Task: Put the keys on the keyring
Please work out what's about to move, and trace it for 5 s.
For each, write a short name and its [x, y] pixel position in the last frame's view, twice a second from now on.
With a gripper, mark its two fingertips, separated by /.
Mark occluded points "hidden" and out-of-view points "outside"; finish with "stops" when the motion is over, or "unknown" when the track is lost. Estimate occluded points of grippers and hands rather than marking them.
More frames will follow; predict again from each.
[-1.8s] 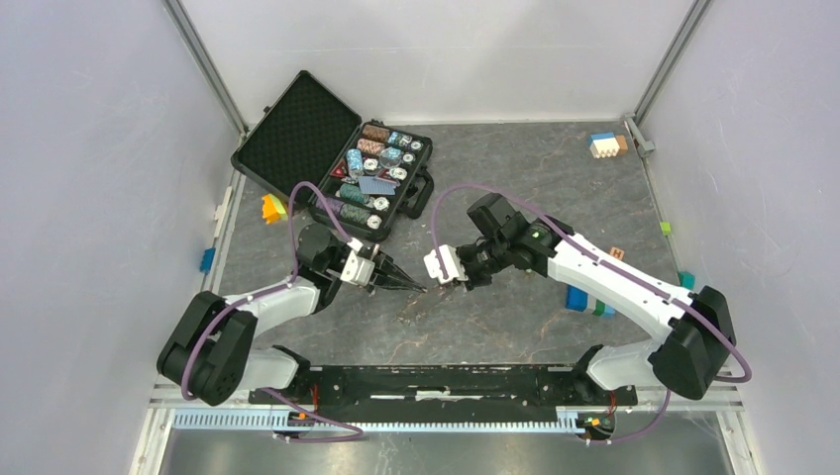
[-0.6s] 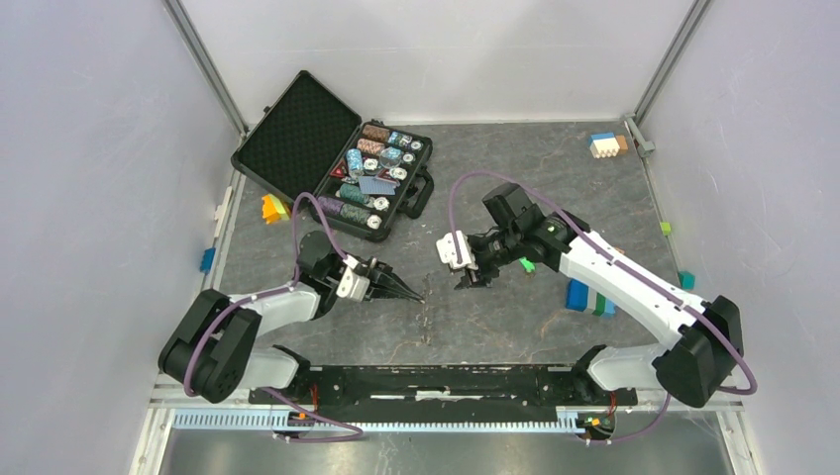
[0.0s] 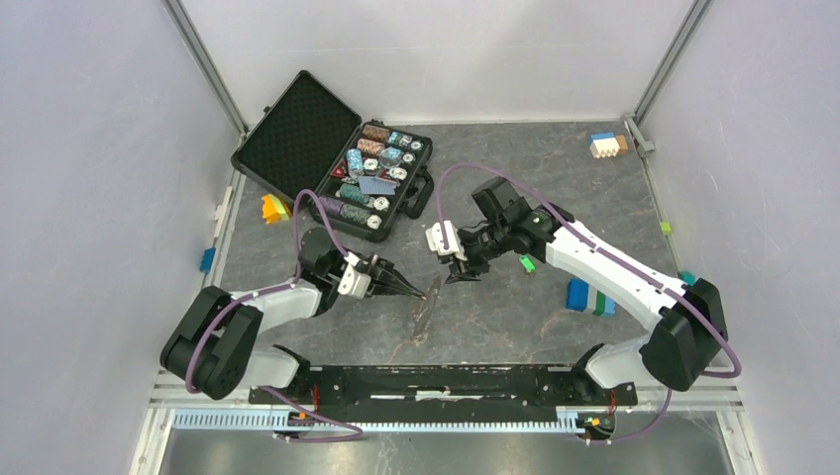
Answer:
robot's right gripper: [446, 281]/[441, 263] [500, 259]/[505, 245] [522, 273]/[522, 259] [531, 276]/[530, 263] [531, 275]/[531, 265] [530, 272]/[529, 268] [526, 269]/[526, 269] [482, 249]/[482, 249] [450, 276]/[450, 276] [438, 297]/[438, 297] [436, 294]/[436, 294]

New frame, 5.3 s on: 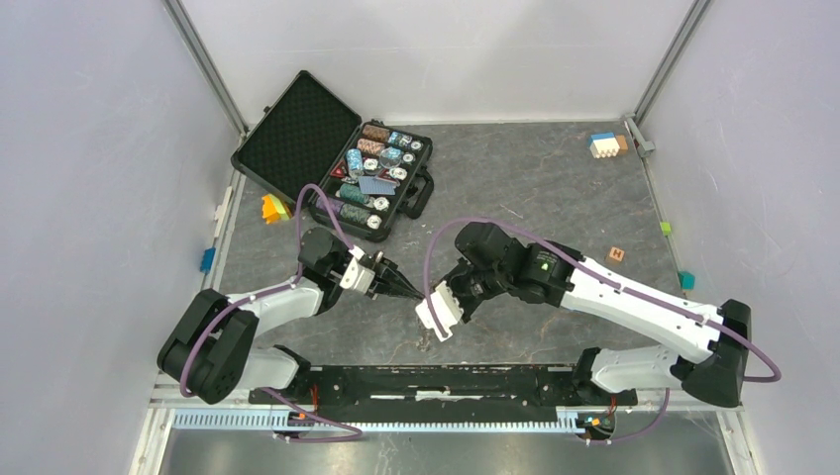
large metal keyring: [427, 316] [428, 314] [439, 319] [440, 326] [445, 318] [446, 317] [444, 320] stops
robot's left gripper: [427, 300]/[427, 300] [429, 297]/[429, 297] [445, 312]/[445, 312] [448, 310]/[448, 310] [451, 305]/[451, 305] [451, 300]/[451, 300] stops
robot's right gripper: [435, 294]/[435, 294] [444, 296]/[444, 296] [448, 288]/[448, 288] [463, 302]/[463, 302] [467, 293]/[467, 293] [475, 284]/[475, 284] [469, 293]/[469, 293] [463, 297]/[463, 297] stops

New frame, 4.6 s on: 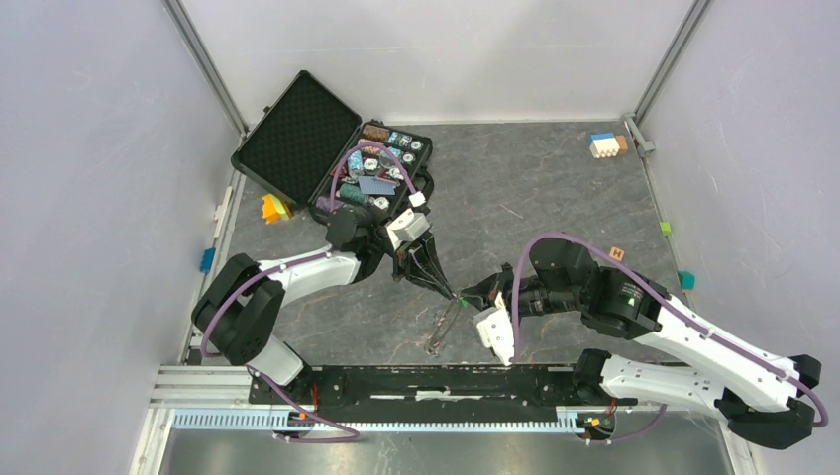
large metal keyring: [446, 323] [446, 324] [443, 324] [442, 328] [441, 329] [440, 325] [436, 323] [433, 317] [435, 312] [440, 307] [437, 299]
robot's left gripper: [454, 295]/[454, 295] [453, 296]/[453, 296] [449, 305]/[449, 305] [447, 308]/[447, 308] [447, 308]/[447, 308] [445, 308]/[445, 308] [442, 302]/[442, 303] [441, 300]/[441, 300] [444, 295]/[443, 296] [447, 283]/[445, 285] [448, 275]/[445, 281]
robot's right gripper: [460, 294]/[460, 294] [460, 293]/[460, 293] [453, 300]/[453, 300] [448, 302]/[448, 302] [446, 300]/[446, 300] [444, 298]/[444, 298] [442, 294]/[442, 294] [441, 291]/[441, 291] [443, 287]/[443, 287] [445, 277]/[445, 277] [446, 273]/[446, 273]

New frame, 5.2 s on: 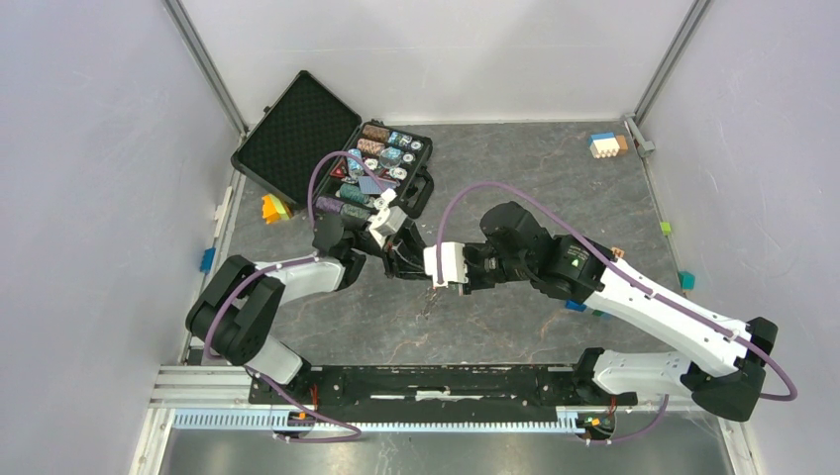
large metal keyring: [434, 294] [435, 296] [437, 299] [442, 295] [445, 290] [448, 285] stops
green-headed key: hidden hidden hidden hidden hidden [451, 265] [450, 263] [446, 256] [444, 250] [445, 249] [451, 254]
robot's left gripper: [448, 272]/[445, 278] [447, 274]/[447, 274] [446, 275]/[446, 275] [446, 274]/[446, 274] [449, 267]/[449, 267] [446, 258]/[446, 258] stops
robot's right gripper: [446, 271]/[446, 271] [446, 271]/[446, 271] [444, 272]/[444, 272] [444, 274]/[442, 248] [449, 280]/[443, 250] [459, 276]/[456, 258] [452, 294]/[448, 280] [450, 281]/[448, 267] [449, 276]/[447, 261] [447, 271]/[446, 260] [446, 267]/[446, 258]

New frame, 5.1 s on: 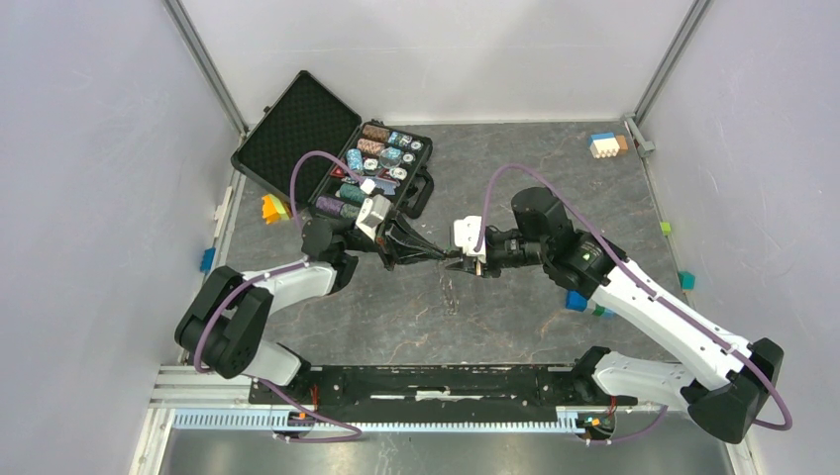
robot's right gripper: [446, 266]/[446, 256] [445, 260]/[445, 257] [447, 255]/[447, 255] [456, 242]/[456, 242] [454, 249]/[455, 242] [448, 271]/[447, 267] [447, 263]/[447, 255] [446, 260]/[445, 252] [443, 255]/[443, 249] stops

